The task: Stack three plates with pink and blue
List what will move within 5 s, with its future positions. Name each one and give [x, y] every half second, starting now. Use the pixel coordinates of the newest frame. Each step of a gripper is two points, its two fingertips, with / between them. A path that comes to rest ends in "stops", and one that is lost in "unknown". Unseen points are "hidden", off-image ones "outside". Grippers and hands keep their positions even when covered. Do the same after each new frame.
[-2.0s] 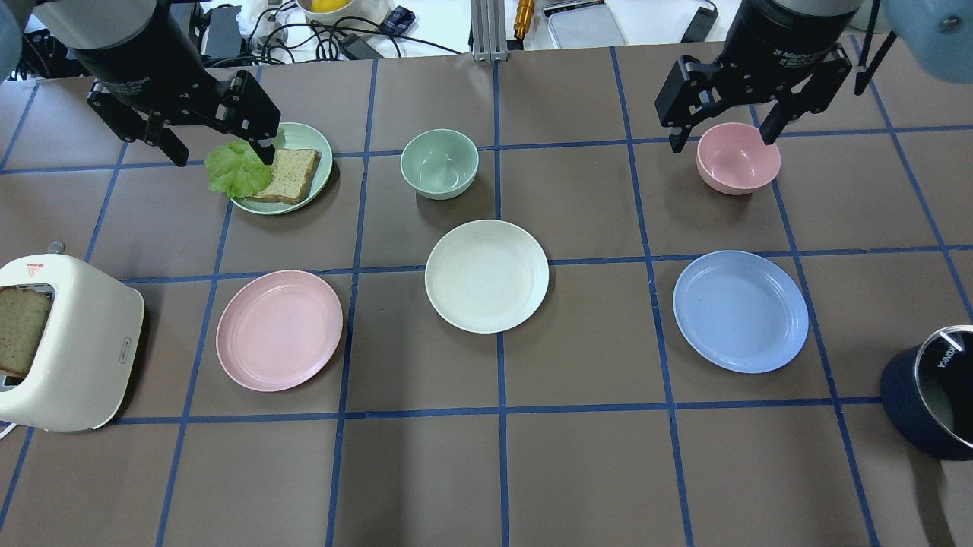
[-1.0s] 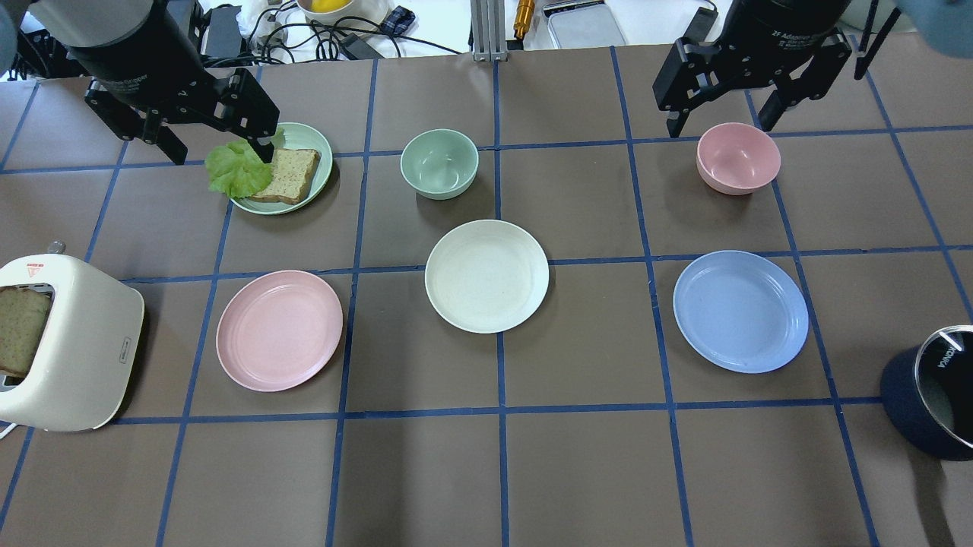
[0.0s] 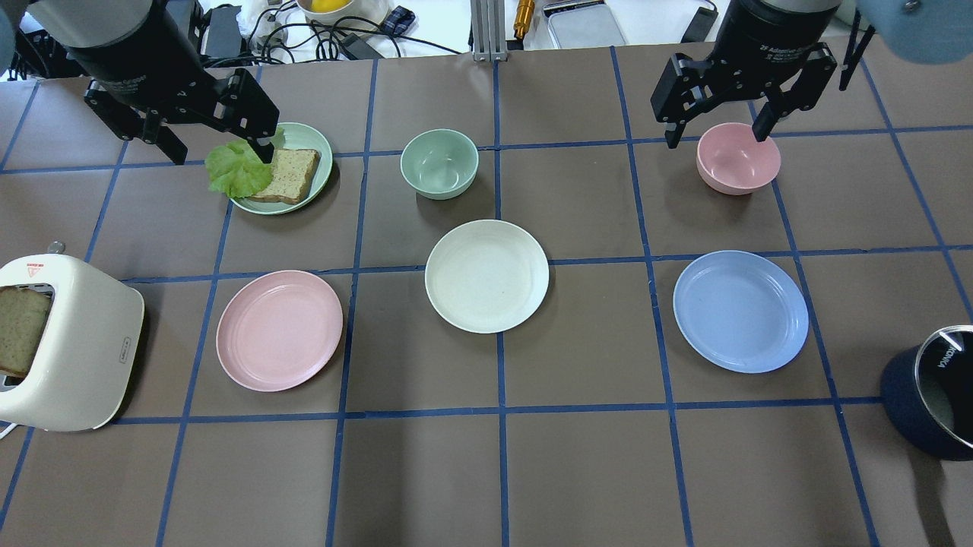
pink plate: [280, 330] [280, 330] [280, 330] [280, 330] [280, 330] [280, 330] [280, 330] [279, 324] [306, 297] [350, 258] [419, 249]
robot's left gripper: [189, 160]/[268, 158] [209, 199]/[284, 196] [259, 261]/[322, 258] [289, 307]/[345, 305] [299, 316]/[354, 314] [311, 322]/[360, 321] [331, 325]/[352, 325] [340, 320]/[344, 320] [352, 294]/[354, 294] [395, 242]/[398, 242] [476, 229]/[478, 229]
robot's right gripper: [693, 139]/[772, 134] [771, 130]/[850, 126] [846, 157]/[918, 151] [884, 195]/[953, 193] [863, 225]/[928, 225] [840, 248]/[900, 248] [813, 248]/[868, 255] [798, 260]/[849, 265] [789, 267]/[833, 270] [782, 276]/[822, 276] [780, 286]/[813, 286]

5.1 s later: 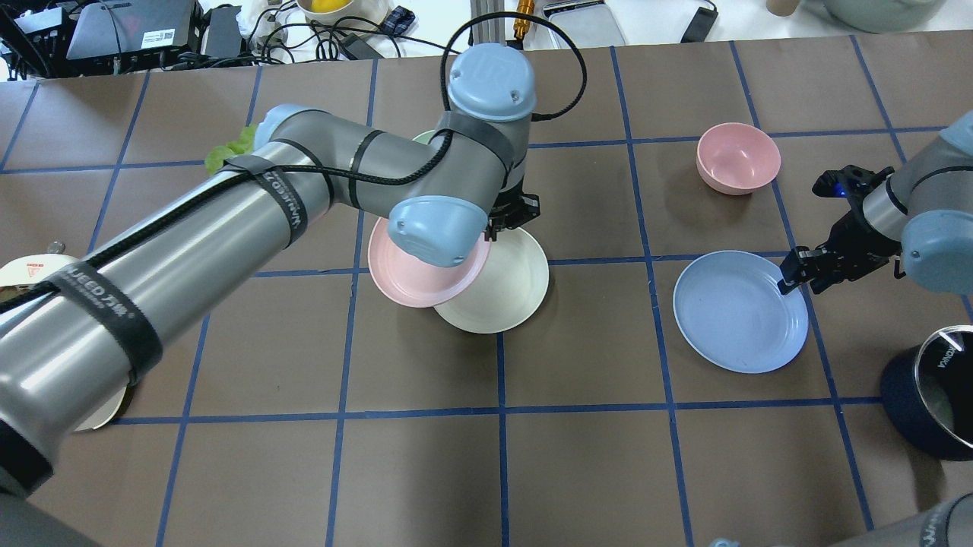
pink plate: [429, 249] [466, 263] [480, 273] stops
blue plate: [740, 311] [740, 311] [740, 311] [747, 300] [755, 286] [757, 257] [702, 225] [646, 216] [593, 208] [561, 209] [512, 221]
robot's left gripper: [484, 232]/[486, 232] [530, 254]/[533, 254] [543, 265]/[545, 265] [529, 270]/[555, 271] [504, 238]/[563, 239] [413, 203]/[479, 192] [302, 167]/[378, 153] [254, 176]/[332, 162] [244, 176]/[322, 162] stops
robot's right gripper: [780, 287]/[812, 287] [779, 294]/[804, 294] [782, 297]/[798, 296] [796, 296]/[799, 296] [813, 278]/[815, 278] [822, 252]/[824, 252] [773, 227]/[775, 227] [717, 216]/[719, 217] [662, 214]/[664, 214] [619, 216]/[621, 216] [573, 232]/[575, 233]

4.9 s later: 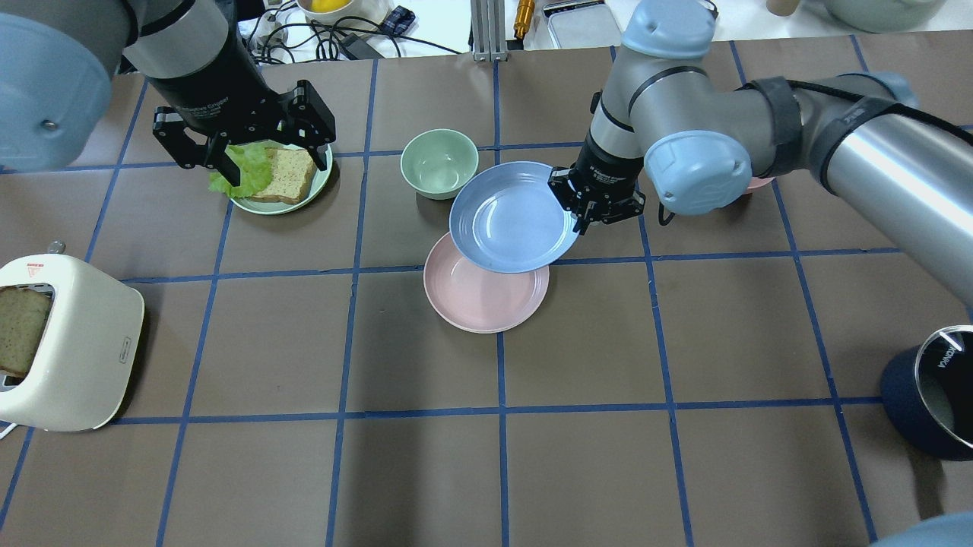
blue plate: [515, 217] [499, 240] [493, 245] [487, 251] [485, 255] [483, 258] [482, 262] stops
robot's right gripper: [579, 228]/[581, 229] [560, 254]/[562, 255] [556, 261]/[558, 262] [546, 266]/[548, 267] [542, 269]/[543, 270] [542, 273]/[544, 274] [540, 275]/[542, 276] [530, 265]/[556, 274] [533, 246]/[570, 257] [554, 211]/[599, 221] [603, 190]/[656, 197]

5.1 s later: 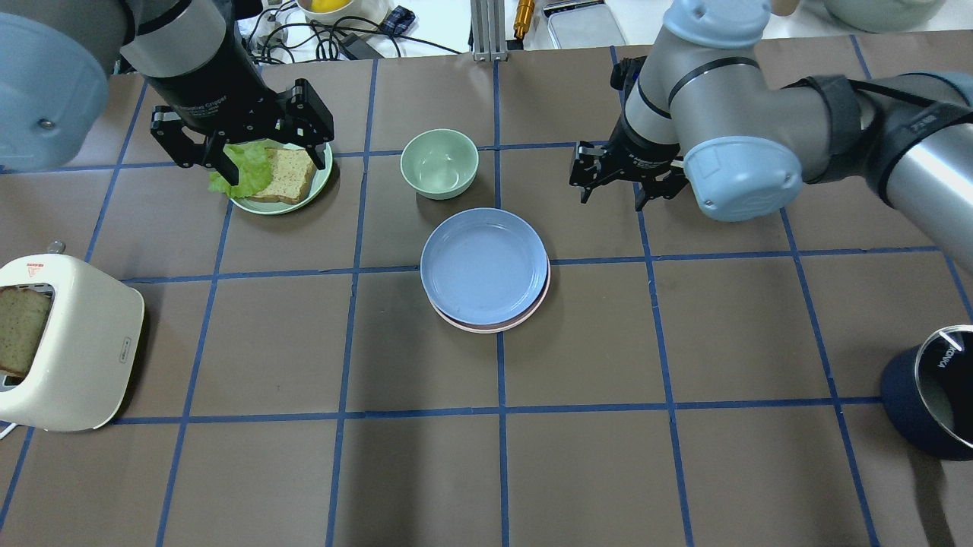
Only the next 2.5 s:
robot's right gripper: [609, 189]/[664, 194] [636, 191]/[708, 193] [654, 183]/[736, 185] [660, 183]/[746, 185] stops

